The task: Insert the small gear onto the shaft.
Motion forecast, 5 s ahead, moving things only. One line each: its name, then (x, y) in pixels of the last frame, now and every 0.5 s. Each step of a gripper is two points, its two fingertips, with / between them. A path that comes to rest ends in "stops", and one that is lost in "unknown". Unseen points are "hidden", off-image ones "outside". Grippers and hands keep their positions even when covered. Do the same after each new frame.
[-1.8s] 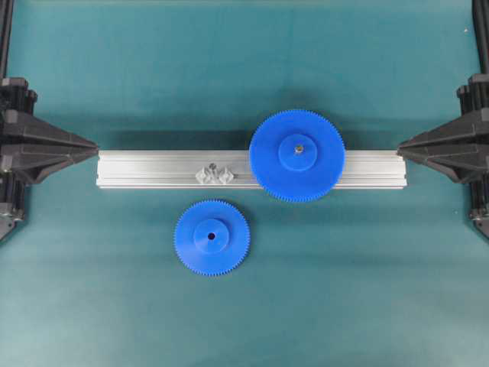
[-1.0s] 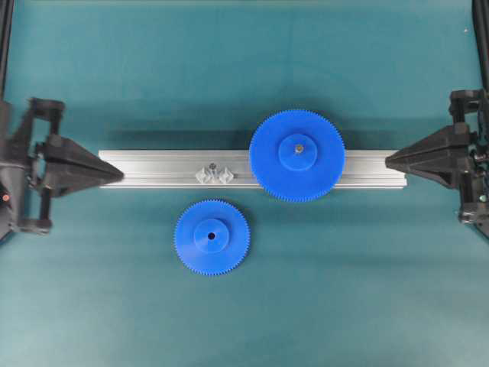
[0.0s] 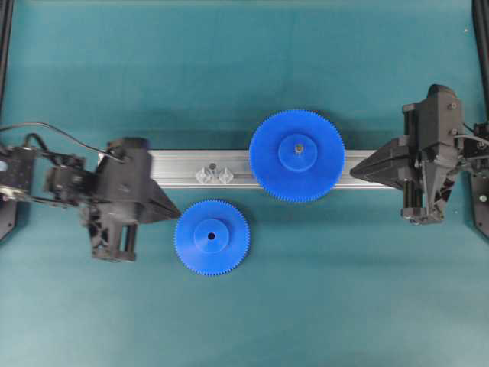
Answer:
robot's left gripper: (178, 213)/(177, 216) (192, 219)/(192, 222) (204, 226)/(204, 228) (215, 232)/(215, 234) (214, 233)/(214, 235) (218, 233)/(218, 236) (218, 234)/(218, 236) (222, 213)/(216, 257) (219, 211)/(215, 260) stops

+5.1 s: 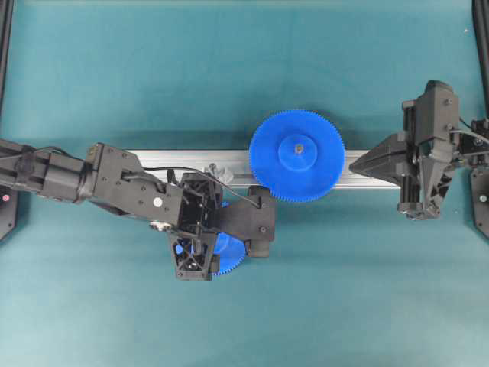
small blue gear: (212, 237) (212, 237) (212, 237) (212, 237) (212, 237) (211, 237) (211, 236) (208, 230) (204, 223) (204, 210) (207, 191)
robot's left gripper: (219, 213)/(216, 261) (220, 213)/(217, 261) (222, 213)/(219, 262) (221, 213)/(218, 261) (215, 219)/(213, 256) (214, 219)/(211, 255) (219, 217)/(216, 254) (216, 210)/(212, 250) (214, 199)/(210, 243) (213, 190)/(210, 235) (216, 171)/(213, 216)

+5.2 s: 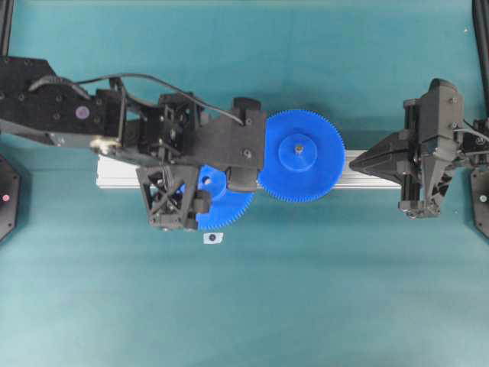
small blue gear: (209, 182) (212, 155) (212, 161) (212, 166) (212, 169) stops
robot's left gripper: (216, 159)/(214, 204) (221, 134)/(218, 176) (221, 140)/(219, 180) (221, 143)/(219, 183) (218, 150)/(216, 188) (218, 149)/(215, 187) (219, 148)/(216, 186) (219, 147)/(217, 188) (222, 146)/(219, 193) (223, 145)/(220, 193) (229, 140)/(227, 189)

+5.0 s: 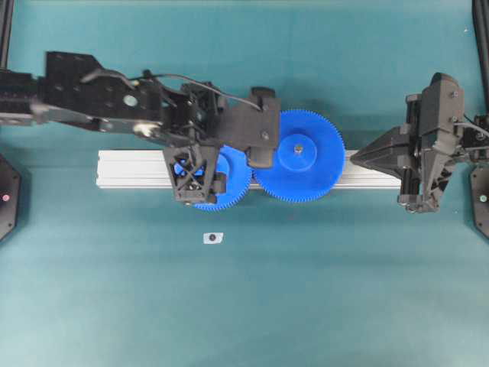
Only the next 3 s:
robot's left gripper: (229, 140)/(227, 189) (225, 129)/(225, 182) (224, 133)/(222, 187) (220, 136)/(217, 190) (218, 136)/(215, 190) stops

